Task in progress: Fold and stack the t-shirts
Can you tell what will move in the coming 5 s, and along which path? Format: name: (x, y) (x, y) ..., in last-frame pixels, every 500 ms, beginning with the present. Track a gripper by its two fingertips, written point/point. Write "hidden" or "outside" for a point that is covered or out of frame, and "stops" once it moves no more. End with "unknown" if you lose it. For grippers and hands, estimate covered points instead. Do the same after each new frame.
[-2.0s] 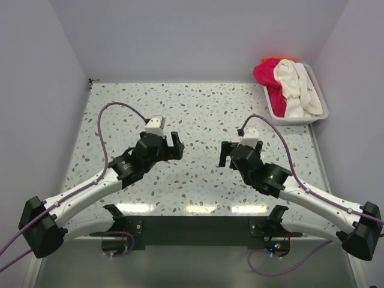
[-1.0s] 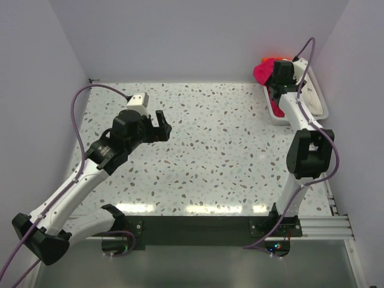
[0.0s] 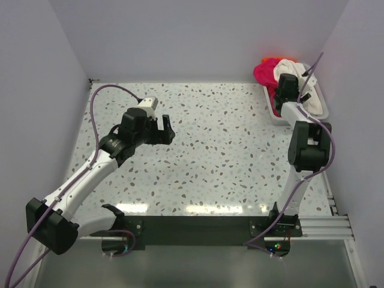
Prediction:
white t-shirt with red print: (298, 89) (298, 89) (298, 88) (299, 91) (277, 90) (223, 103) (189, 152) (188, 153) (187, 152) (186, 148) (183, 133)
robot's left gripper: (154, 132)/(174, 134) (154, 131)/(173, 133) (155, 133)/(174, 134) (156, 131)/(175, 133) (156, 129)/(175, 131) (152, 130)/(171, 128) (154, 143)/(164, 140) (148, 160)/(160, 156) (152, 159)/(159, 156) (155, 145)/(155, 145) (135, 110)/(135, 110)
robot's right gripper: (285, 90)/(296, 101) (289, 93)/(290, 94) (292, 97)/(292, 97) (295, 93)/(295, 93) (284, 61)/(284, 61) (215, 67)/(215, 67) (235, 114)/(248, 117) (215, 169)/(228, 169) (206, 167)/(219, 166) (216, 157)/(216, 157) (253, 114)/(253, 114)

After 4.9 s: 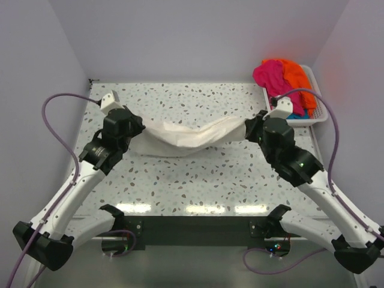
white t-shirt with red print: (183, 137) (183, 115) (183, 101) (181, 106) (178, 133) (179, 148) stops
robot's left gripper: (140, 118)/(140, 118) (128, 82)/(128, 82) (127, 68)/(127, 68) (116, 65)/(116, 65) (141, 83)/(156, 76) (115, 142)/(128, 130) (110, 170)/(122, 156) (111, 173)/(121, 161) (112, 175)/(121, 164) (118, 170)/(118, 169) (115, 159)/(117, 156)
robot's right gripper: (247, 121)/(247, 121) (259, 76)/(259, 76) (258, 65)/(258, 65) (269, 68)/(269, 68) (238, 76)/(250, 79) (240, 131)/(254, 136) (241, 165)/(252, 170) (242, 177)/(252, 182) (235, 178)/(242, 183) (236, 179)/(236, 179) (242, 172)/(242, 172)

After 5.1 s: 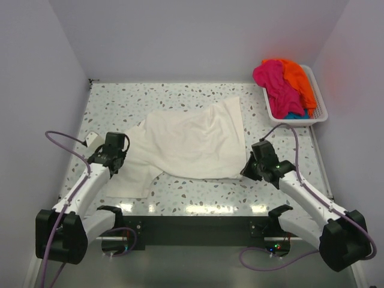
white t-shirt with red print: (179, 146) (179, 147) (179, 146) (181, 140) (176, 134) (177, 117) (170, 64) (181, 110) (177, 131) stops
robot's left gripper: (114, 160)/(117, 157) (111, 172)/(121, 160) (116, 163)/(117, 163) (110, 140)/(110, 140) (81, 99)/(81, 99) (117, 55)/(117, 55) (95, 2)/(95, 2) (128, 133)/(128, 133) (126, 158)/(127, 158) (122, 168)/(129, 160) (110, 178)/(119, 163)
robot's right gripper: (242, 173)/(242, 173) (242, 178)/(242, 178) (242, 176)/(242, 176) (244, 157)/(244, 157) (259, 107)/(259, 107) (238, 62)/(238, 62) (255, 27)/(255, 27) (243, 136)/(243, 136) (244, 162)/(244, 162) (248, 159)/(248, 159) (247, 160)/(247, 161)

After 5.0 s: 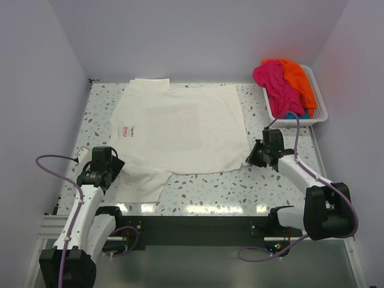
white t-shirt with red print: (176, 134) (176, 134) (176, 134) (176, 134) (176, 134) (176, 134) (176, 134) (176, 134) (176, 133) (177, 130) (177, 124)
robot's left gripper: (110, 178)/(119, 164) (119, 178)/(123, 173) (121, 187)/(127, 180) (122, 184)/(122, 184) (120, 177)/(122, 175) (116, 193)/(125, 180) (119, 197)/(128, 185) (129, 191)/(130, 189) (126, 180)/(126, 180) (121, 168)/(121, 168) (125, 145)/(125, 145)
robot's right gripper: (247, 160)/(247, 160) (245, 160)/(246, 160) (245, 160)/(245, 160) (245, 160)/(245, 160) (245, 160)/(245, 160) (243, 159)/(243, 160) (239, 159)/(240, 159) (240, 159)/(240, 159) (240, 159)/(240, 159) (246, 154)/(246, 154) (249, 144)/(249, 144)

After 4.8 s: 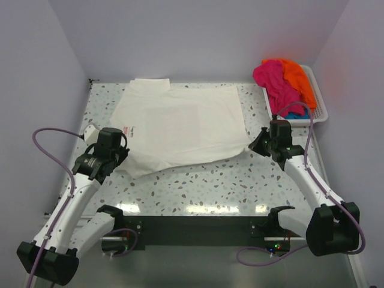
white t-shirt with red print: (177, 126) (178, 121) (178, 119) stops
robot's left gripper: (123, 151)/(123, 151) (121, 133)/(121, 133) (127, 121)/(127, 121) (126, 113)/(126, 113) (127, 111)/(127, 110) (119, 124)/(124, 113) (119, 157)/(122, 151) (118, 160)/(120, 154) (116, 158)/(118, 152) stops
robot's right gripper: (250, 146)/(250, 146) (245, 136)/(245, 136) (244, 126)/(244, 126) (245, 125)/(245, 125) (242, 118)/(245, 120) (229, 113)/(236, 117) (155, 119)/(162, 116) (140, 137)/(147, 131) (135, 135)/(142, 129) (138, 132)/(139, 131) (142, 126)/(143, 125)

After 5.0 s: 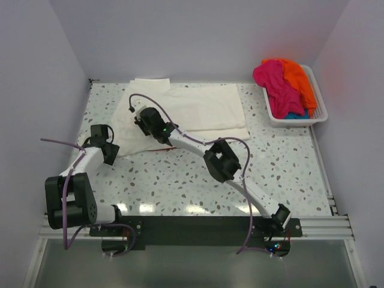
robot's left gripper: (113, 159)/(116, 152) (114, 159)/(117, 152) (114, 158)/(118, 151) (114, 158)/(118, 149) (115, 157)/(119, 149) (114, 156)/(118, 148) (114, 153)/(118, 145) (118, 145)/(123, 137) (126, 126)/(131, 118) (130, 119)/(132, 115) (133, 109)/(133, 109)
robot's right gripper: (143, 125)/(144, 124) (154, 110)/(155, 109) (154, 105)/(157, 103) (152, 110)/(159, 106) (151, 110)/(158, 106) (152, 112)/(157, 110) (156, 111)/(156, 110) (162, 103)/(162, 103) (166, 106)/(172, 105) (164, 108)/(170, 106) (161, 109)/(167, 108)

